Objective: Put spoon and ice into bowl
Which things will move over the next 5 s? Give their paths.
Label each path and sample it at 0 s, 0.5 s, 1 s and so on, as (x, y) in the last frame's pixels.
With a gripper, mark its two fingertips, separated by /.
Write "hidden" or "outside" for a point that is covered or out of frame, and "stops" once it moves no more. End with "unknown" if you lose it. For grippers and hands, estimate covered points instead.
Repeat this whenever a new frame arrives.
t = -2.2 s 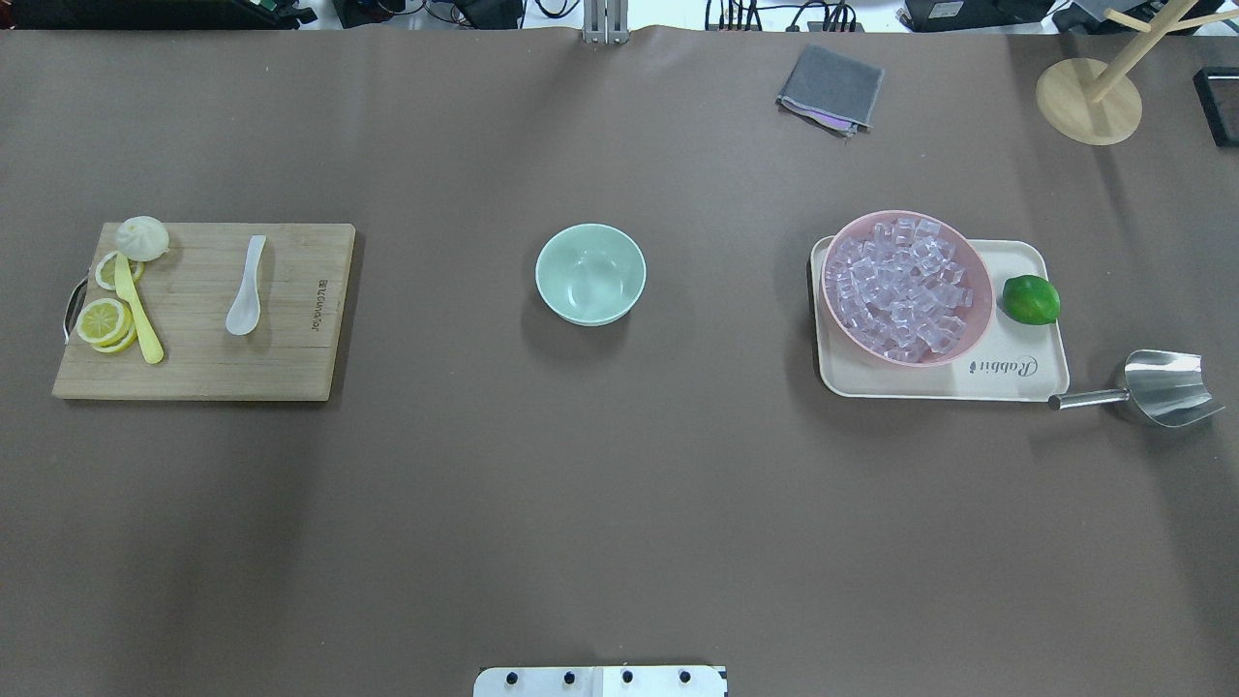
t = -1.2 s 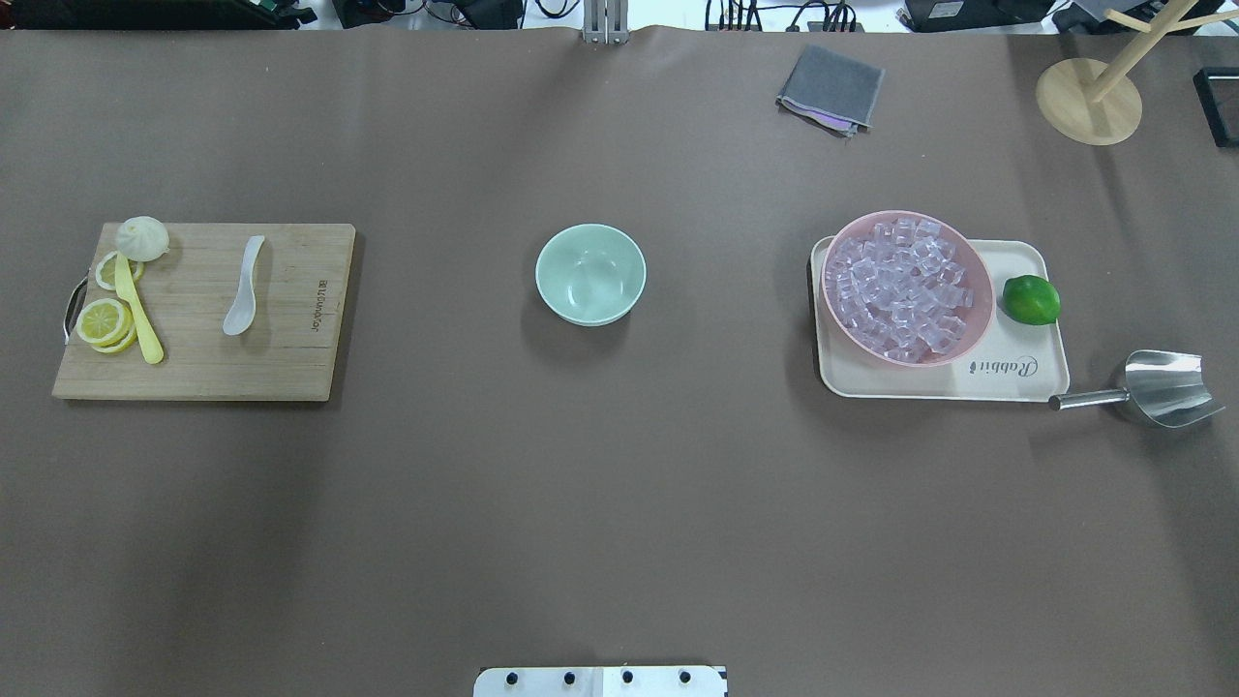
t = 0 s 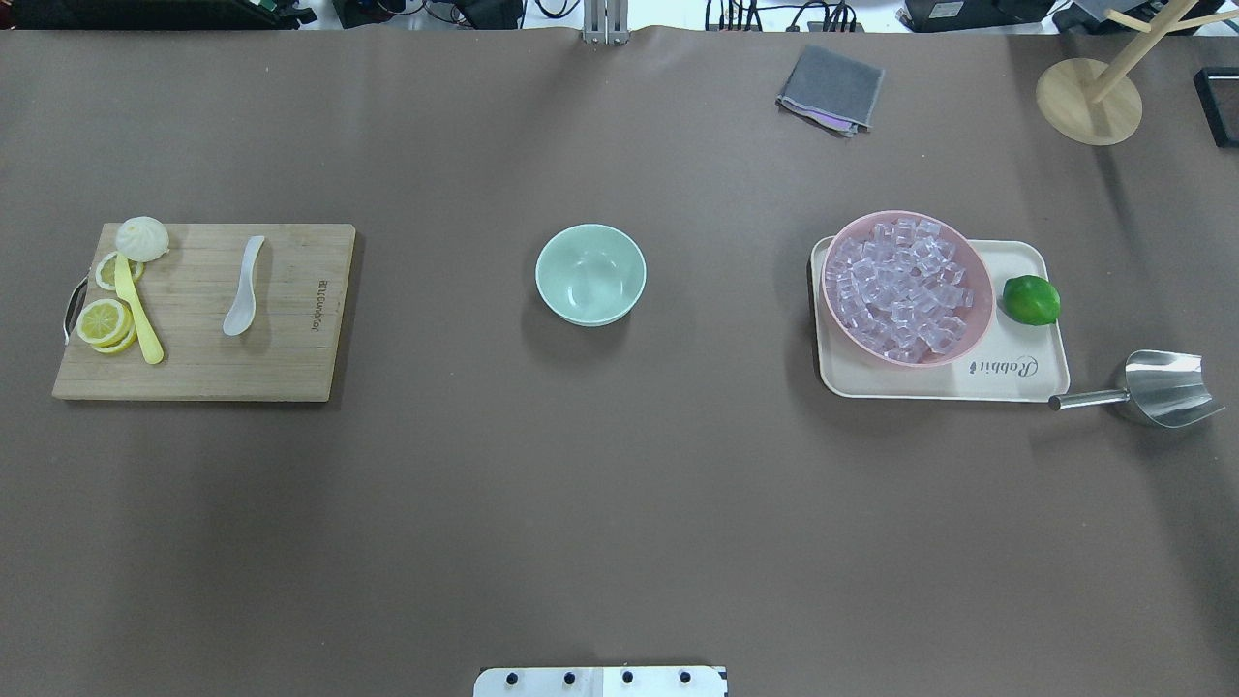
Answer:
robot's left gripper: outside outside outside/(23, 207) (99, 205)/(167, 211) (159, 225)/(227, 225) (212, 255)/(256, 253) (229, 261)/(260, 261) (236, 260)/(264, 260) (236, 261)/(262, 261) (242, 262)/(258, 262) (253, 255)/(265, 255)
robot's right gripper: outside outside (1110, 213)/(1185, 204) (948, 234)/(1027, 235) (897, 243)/(978, 245) stops

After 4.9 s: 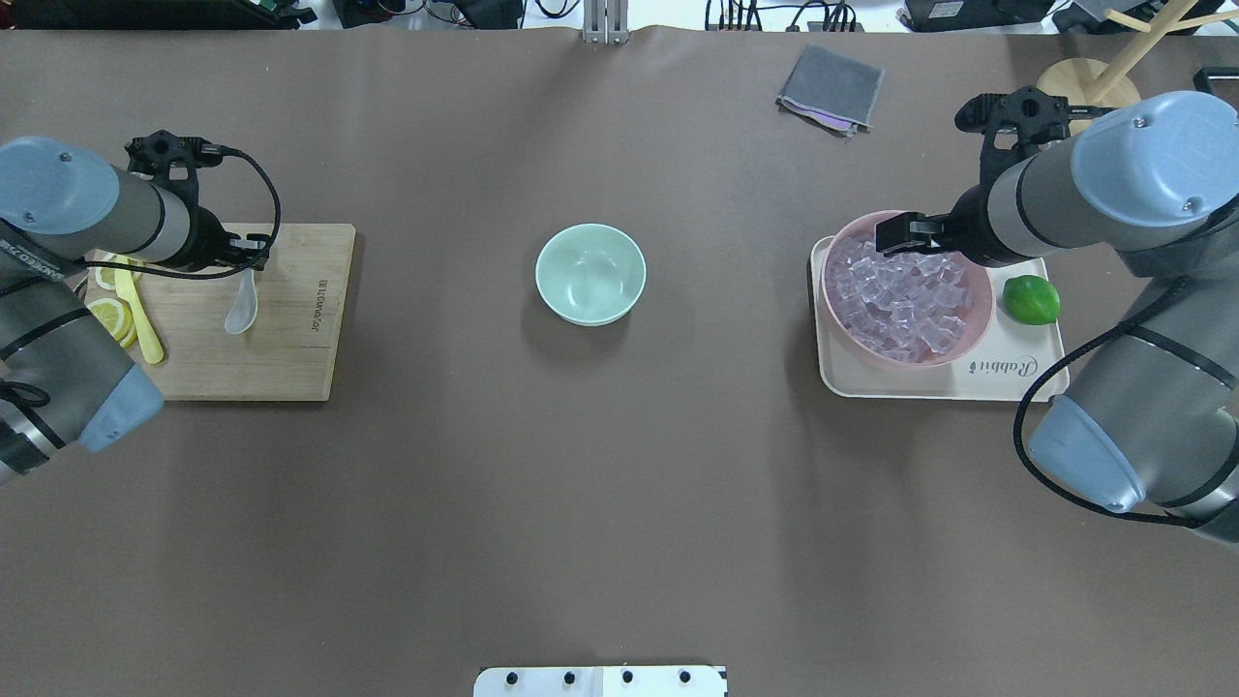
white ceramic spoon: (244, 290) (286, 276) (417, 252) (509, 256) (558, 263) (579, 273) stops
robot's left gripper: (249, 259)/(261, 259) (279, 228)/(291, 225) (392, 216)/(404, 211) (502, 219)/(512, 212) (528, 234)/(540, 226) (532, 250)/(579, 225) (404, 241)/(475, 230) (269, 236)/(339, 241) stops
robot's right gripper: (894, 247)/(975, 249) (894, 248)/(975, 249) (886, 254)/(966, 259) (876, 260)/(955, 264) (868, 265)/(947, 268) (865, 268)/(944, 271) (863, 277)/(939, 281) (880, 281)/(946, 282) (887, 292)/(923, 290) (895, 302)/(928, 299) (893, 309)/(926, 304)

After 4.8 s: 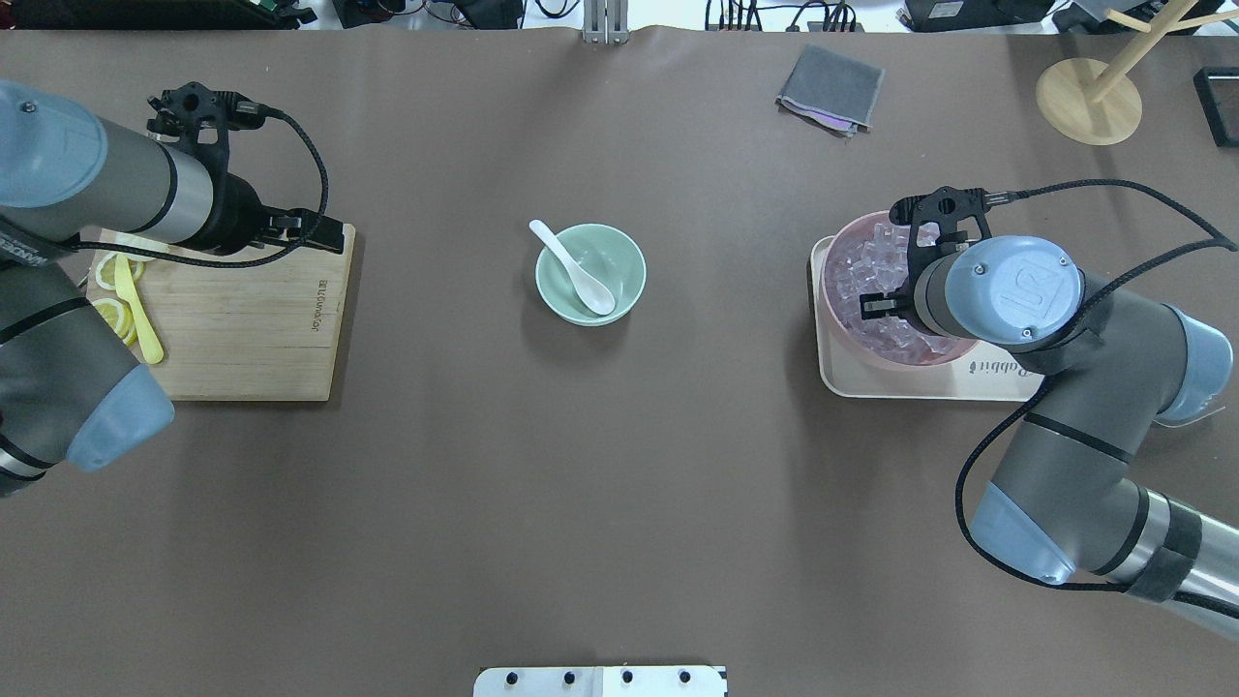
robot's left gripper: (263, 237)/(334, 241) (264, 237)/(334, 241) (265, 236)/(335, 240) (234, 215)/(306, 221) (56, 135)/(134, 161) outside outside outside outside outside outside
robot's right gripper: (895, 306)/(929, 302) (896, 310)/(923, 306) (902, 311)/(923, 308) (890, 299)/(911, 297) (835, 262)/(856, 261) (749, 243)/(770, 243) (663, 256)/(683, 256) (603, 276)/(622, 278) (588, 295)/(609, 296) (565, 288)/(631, 294) (619, 242)/(693, 249)

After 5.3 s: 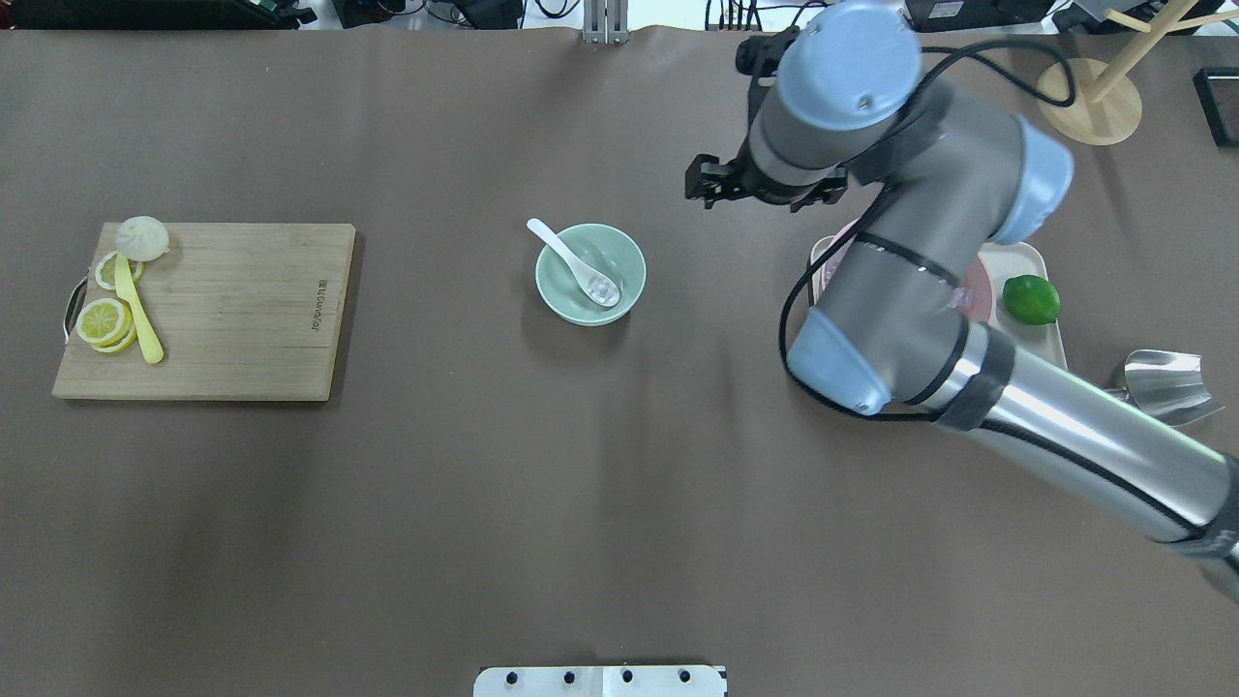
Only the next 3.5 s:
robot's right gripper: (721, 199)/(798, 201) (994, 162)/(1077, 146) outside outside outside stops

